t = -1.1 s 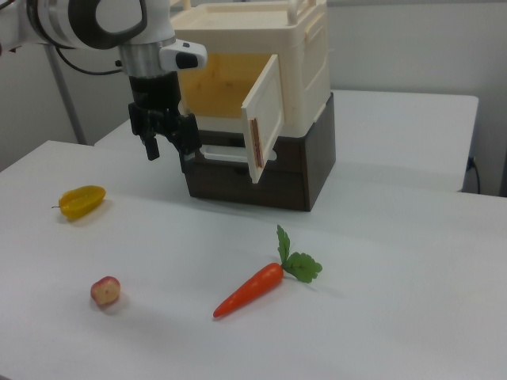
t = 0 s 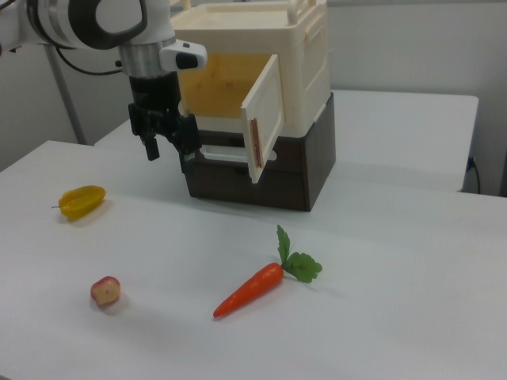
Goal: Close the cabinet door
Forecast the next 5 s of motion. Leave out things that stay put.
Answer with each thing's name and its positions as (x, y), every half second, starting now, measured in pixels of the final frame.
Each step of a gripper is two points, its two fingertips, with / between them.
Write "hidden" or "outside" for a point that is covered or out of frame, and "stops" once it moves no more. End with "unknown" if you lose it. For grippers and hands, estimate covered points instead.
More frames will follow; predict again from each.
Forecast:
cream cabinet door with orange handle: (264, 116) (264, 116) (264, 116) (264, 116) (264, 116) (264, 116) (264, 116) (261, 116) (255, 116) (243, 113) (233, 110)
gripper: (187, 172)/(156, 160) (187, 172)/(156, 160) (184, 174)/(159, 166) (173, 177)/(172, 177) (184, 180)/(183, 180) (220, 193)/(220, 193) (275, 192)/(274, 192) (311, 180)/(311, 180) (300, 169)/(300, 169) (273, 157)/(273, 157) (249, 148)/(248, 148)

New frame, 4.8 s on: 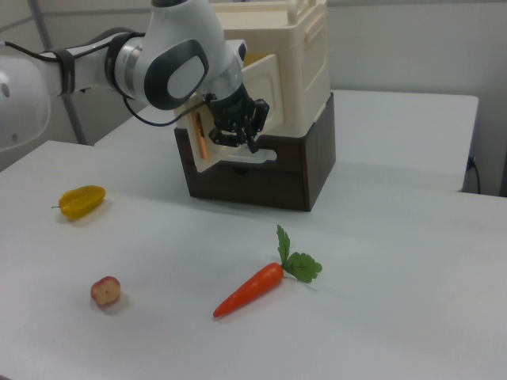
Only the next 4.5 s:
cream cabinet door with orange handle: (234, 112) (230, 106) (225, 101) (224, 95) (227, 91) (229, 86) stops
gripper: (255, 150)/(254, 150) (236, 144)/(235, 144) (218, 131)/(218, 132) (207, 115)/(207, 116) (208, 101)/(207, 101) (209, 91)/(208, 91) (209, 91)/(208, 91) (191, 124)/(190, 123) (169, 147)/(166, 146) (181, 167)/(161, 158)

